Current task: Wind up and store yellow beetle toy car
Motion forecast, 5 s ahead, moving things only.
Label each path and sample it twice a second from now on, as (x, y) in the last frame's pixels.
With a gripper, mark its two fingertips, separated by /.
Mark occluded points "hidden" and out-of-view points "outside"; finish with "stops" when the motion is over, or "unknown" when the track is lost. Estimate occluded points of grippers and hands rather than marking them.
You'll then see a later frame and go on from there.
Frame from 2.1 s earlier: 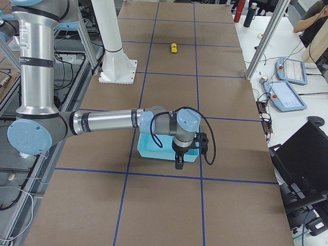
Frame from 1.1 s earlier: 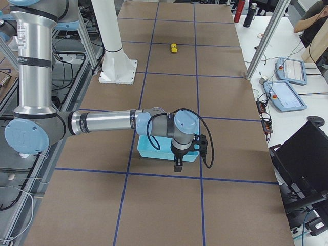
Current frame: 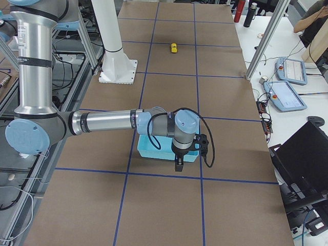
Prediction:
robot's left gripper: outside/(193, 3) (192, 10)/(188, 13) (188, 23)/(181, 24) (184, 31)/(175, 32) (179, 39)/(169, 39) (177, 43)/(167, 42) (178, 46)/(168, 46) (179, 48)/(169, 48) (179, 49)/(169, 50) (179, 50)/(170, 51) (178, 51)/(171, 51)

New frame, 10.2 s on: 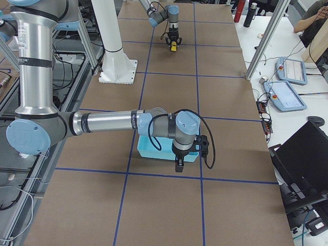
yellow beetle toy car: (174, 47) (174, 46) (173, 45) (173, 44) (173, 44) (173, 43) (172, 50) (170, 61) (168, 72) (167, 82) (165, 92)
robot's left gripper: (177, 50)/(172, 50) (177, 49)/(171, 49) (177, 49)/(171, 48) (176, 48)/(171, 48) (176, 48)/(171, 48) (176, 46)/(171, 46) (177, 45)/(170, 45) (179, 43)/(169, 43) (181, 41)/(172, 41) (188, 34)/(178, 35) (194, 20)/(186, 23)

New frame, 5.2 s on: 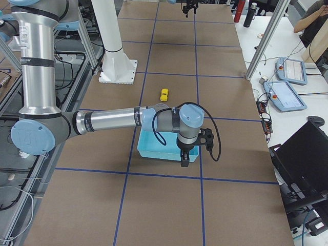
robot's left gripper: (195, 15)/(188, 18) (194, 2)/(191, 6) outside stops
robot's right gripper: (182, 146)/(183, 164) (192, 117)/(198, 132) (181, 89)/(191, 100) (167, 82)/(179, 89) (162, 85)/(174, 89) (159, 87)/(170, 90) (159, 88)/(170, 91) (160, 88)/(171, 91) (160, 90)/(171, 92) (159, 91)/(170, 93) (161, 90)/(167, 92)

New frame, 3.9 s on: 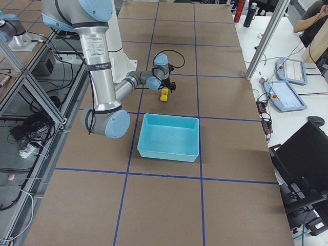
yellow beetle toy car: (165, 95) (163, 93) (162, 90) (163, 87) (172, 77) (169, 87) (165, 101) (163, 126) (167, 136) (171, 139) (169, 143)
robot's right gripper: (160, 89)/(171, 92) (159, 91)/(171, 93) (161, 91)/(167, 93) (161, 82)/(166, 84) (171, 72)/(177, 75) (167, 76)/(173, 78) (162, 95)/(169, 97) (159, 123)/(167, 124) (163, 138)/(171, 139) (167, 133)/(175, 135) (166, 139)/(173, 140)

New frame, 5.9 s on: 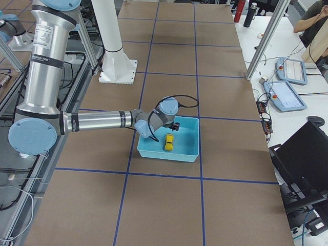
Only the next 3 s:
robot's right gripper: (158, 125)/(172, 130) (168, 125)/(180, 137) (177, 134)/(181, 150) (177, 145)/(175, 163) (183, 150)/(180, 168) (183, 152)/(178, 170) (183, 153)/(178, 171)

